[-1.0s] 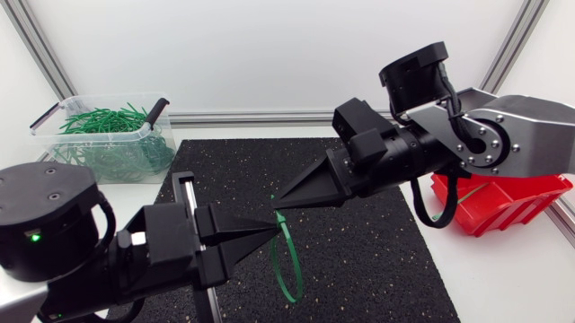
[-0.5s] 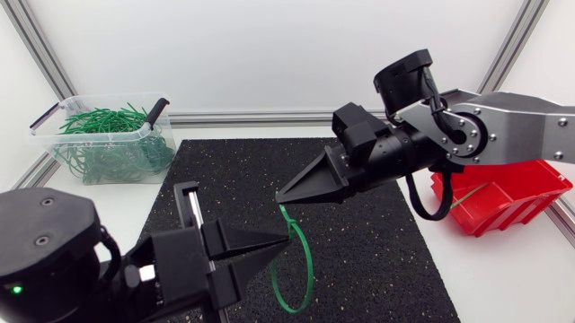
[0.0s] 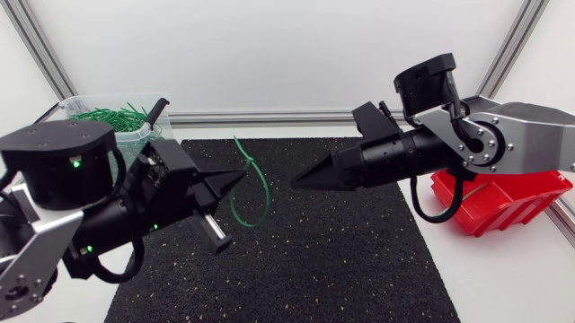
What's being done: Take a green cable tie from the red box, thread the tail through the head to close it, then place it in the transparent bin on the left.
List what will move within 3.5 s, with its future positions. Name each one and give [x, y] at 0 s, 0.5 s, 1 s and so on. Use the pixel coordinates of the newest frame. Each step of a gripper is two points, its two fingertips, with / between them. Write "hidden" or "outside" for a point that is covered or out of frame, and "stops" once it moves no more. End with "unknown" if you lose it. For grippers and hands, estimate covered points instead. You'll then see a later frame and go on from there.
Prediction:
green cable tie: [250, 188] [125, 77] [116, 105] [111, 121] stops
robot's left gripper: [246, 174]/[247, 175] [113, 68]/[114, 68] [95, 98]/[102, 97] [74, 94]/[115, 92] [68, 119]/[117, 119] [66, 166]/[118, 167] [63, 187]/[115, 188] [69, 204]/[120, 205]
robot's right gripper: [287, 184]/[299, 187] [316, 163]/[343, 155] [332, 167]/[363, 153] [383, 154]/[421, 140] [423, 162]/[467, 151] [447, 177]/[499, 169] [449, 188]/[502, 183] [450, 194]/[502, 192]

